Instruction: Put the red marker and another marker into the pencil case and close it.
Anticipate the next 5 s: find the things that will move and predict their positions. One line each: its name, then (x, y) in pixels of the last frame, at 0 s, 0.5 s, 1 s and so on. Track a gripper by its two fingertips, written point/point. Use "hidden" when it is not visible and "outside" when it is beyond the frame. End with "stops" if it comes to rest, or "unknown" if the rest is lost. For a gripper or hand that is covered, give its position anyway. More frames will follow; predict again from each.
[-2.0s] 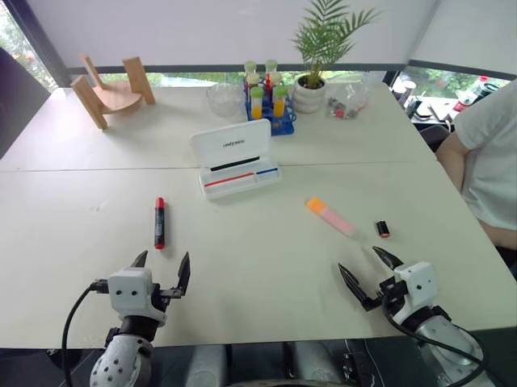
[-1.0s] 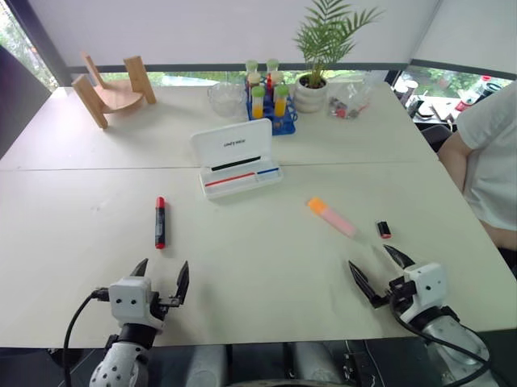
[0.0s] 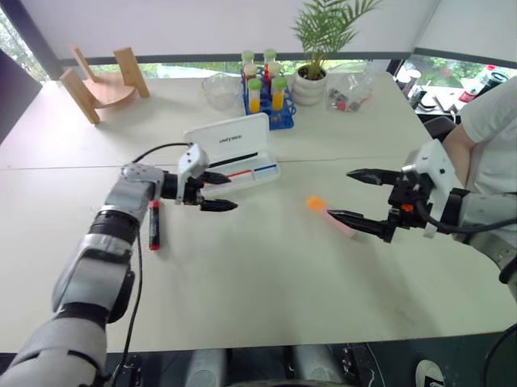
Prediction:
white plastic pencil case: (233, 156) (242, 163) (244, 205) (246, 210) stops
red and black marker: (154, 223) (156, 223) (156, 223) (156, 223) (156, 223) (154, 223) (158, 221) (153, 219) (208, 206) (238, 217) (241, 220)
left gripper: (231, 181)/(238, 206) (235, 194)/(238, 200) (231, 239)/(234, 244) (234, 244)/(237, 249) (234, 233)/(234, 268) (216, 206)/(222, 245) (145, 217)/(175, 220) (157, 209)/(165, 213) (217, 200)/(216, 207) (249, 204)/(244, 221) (234, 201)/(232, 235)
right gripper: (346, 174)/(326, 211) (340, 165)/(318, 202) (338, 158)/(317, 195) (338, 156)/(317, 193) (337, 160)/(317, 198) (331, 160)/(313, 198) (330, 156)/(313, 196) (336, 183)/(332, 230) (342, 183)/(338, 231) (350, 189)/(342, 237) (346, 194)/(336, 232)

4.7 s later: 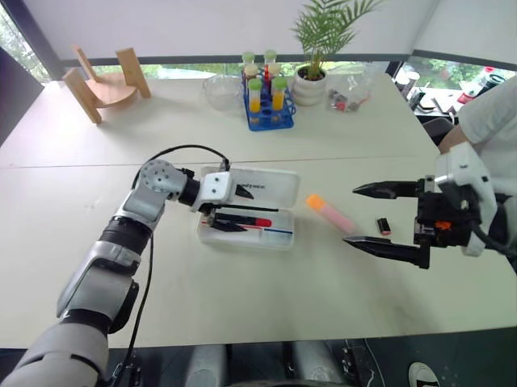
orange and pink highlighter: (331, 215) (330, 214) (330, 212) (290, 218) (239, 225) (231, 229) (225, 232) stops
small black eraser: (384, 227) (383, 227) (382, 227) hidden hidden hidden hidden (378, 222) (367, 219) (311, 215) (276, 234)
left gripper: (254, 198)/(248, 230) (220, 202)/(221, 239) (186, 206)/(194, 248) (170, 206)/(179, 251) (168, 209)/(175, 255) (173, 208)/(181, 254) (181, 207)/(189, 253) (197, 204)/(203, 249) stops
right gripper: (352, 191)/(342, 239) (342, 196)/(331, 227) (332, 201)/(321, 215) (288, 209)/(281, 223) (238, 213)/(232, 232) (231, 202)/(224, 230) (257, 196)/(245, 228) (382, 209)/(356, 221) (361, 214)/(352, 218) (299, 211)/(297, 216) (267, 224)/(267, 241)

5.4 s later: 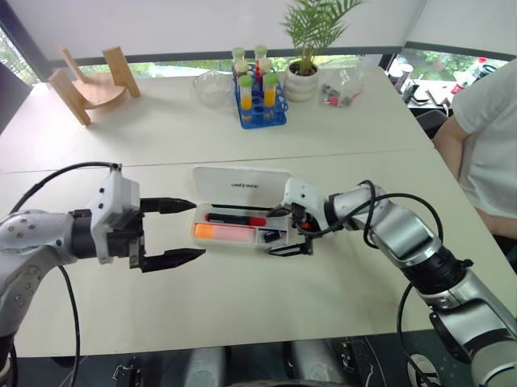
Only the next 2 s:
white plastic pencil case: (242, 207) (245, 206) (248, 205) (246, 221) (244, 220)
left gripper: (197, 206)/(206, 251) (203, 179)/(209, 206) (211, 148)/(212, 152) (225, 207)/(225, 211) (233, 242)/(234, 246)
right gripper: (266, 215)/(267, 252) (289, 189)/(282, 226) (319, 161)/(303, 199) (364, 215)/(349, 253) (351, 199)/(337, 237)

